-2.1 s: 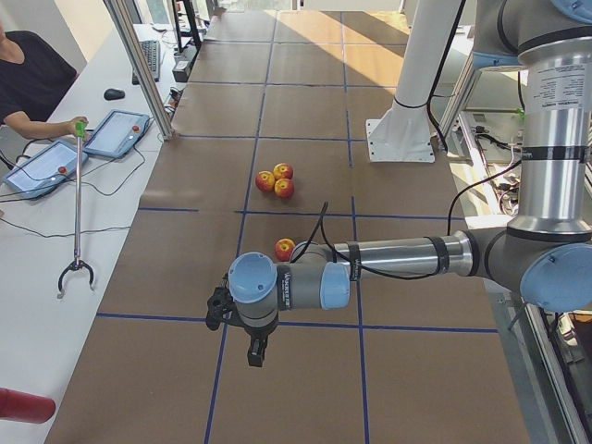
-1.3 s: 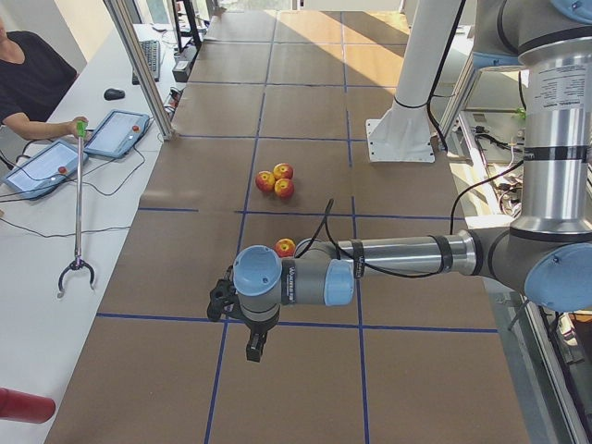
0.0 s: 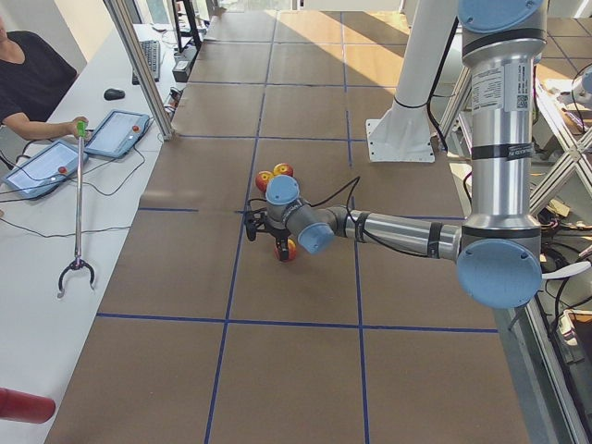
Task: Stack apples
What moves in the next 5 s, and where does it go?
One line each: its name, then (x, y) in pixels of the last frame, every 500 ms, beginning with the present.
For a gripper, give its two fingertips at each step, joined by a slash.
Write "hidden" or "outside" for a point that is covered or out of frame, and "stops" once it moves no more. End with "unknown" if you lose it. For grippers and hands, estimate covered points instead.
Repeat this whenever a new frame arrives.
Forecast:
red-yellow apple: (285, 250) (285, 250) (285, 250) (285, 250) (284, 230) (280, 200) (275, 170) stops
black robot gripper: (284, 260)/(283, 243) (286, 260)/(285, 243) (287, 261)/(285, 244) (287, 263)/(285, 246) (286, 243)/(284, 226) (283, 211)/(281, 195) (279, 180)/(276, 165) (279, 177)/(276, 163) (280, 179)/(277, 164) (280, 179)/(277, 164) (275, 177)/(275, 163)

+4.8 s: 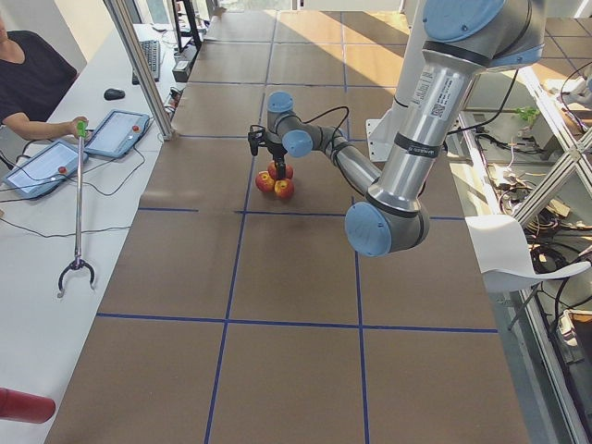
black robot gripper: (280, 179)/(278, 164) (270, 175)/(271, 162) (261, 195)/(265, 183) (254, 264)/(259, 251) (248, 329)/(254, 315) (255, 347)/(259, 334) (261, 365)/(264, 353) (258, 366)/(261, 355) (253, 365)/(258, 354) stops

